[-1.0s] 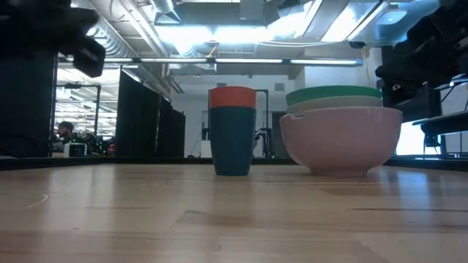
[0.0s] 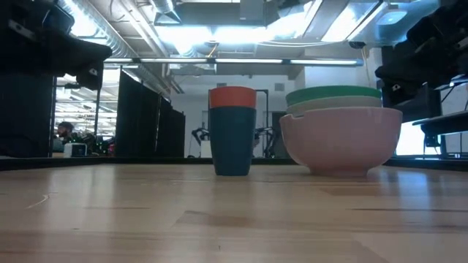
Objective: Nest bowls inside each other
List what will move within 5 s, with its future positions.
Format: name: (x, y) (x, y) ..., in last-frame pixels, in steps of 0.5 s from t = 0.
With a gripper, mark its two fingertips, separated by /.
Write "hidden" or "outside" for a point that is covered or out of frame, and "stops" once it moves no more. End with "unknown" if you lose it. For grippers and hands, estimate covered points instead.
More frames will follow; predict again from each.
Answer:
robot's right gripper: (378, 75)/(378, 75) (378, 75)/(378, 75) (378, 75)/(378, 75) (378, 75)/(378, 75) (374, 63)/(373, 63) (368, 62)/(368, 62) stops

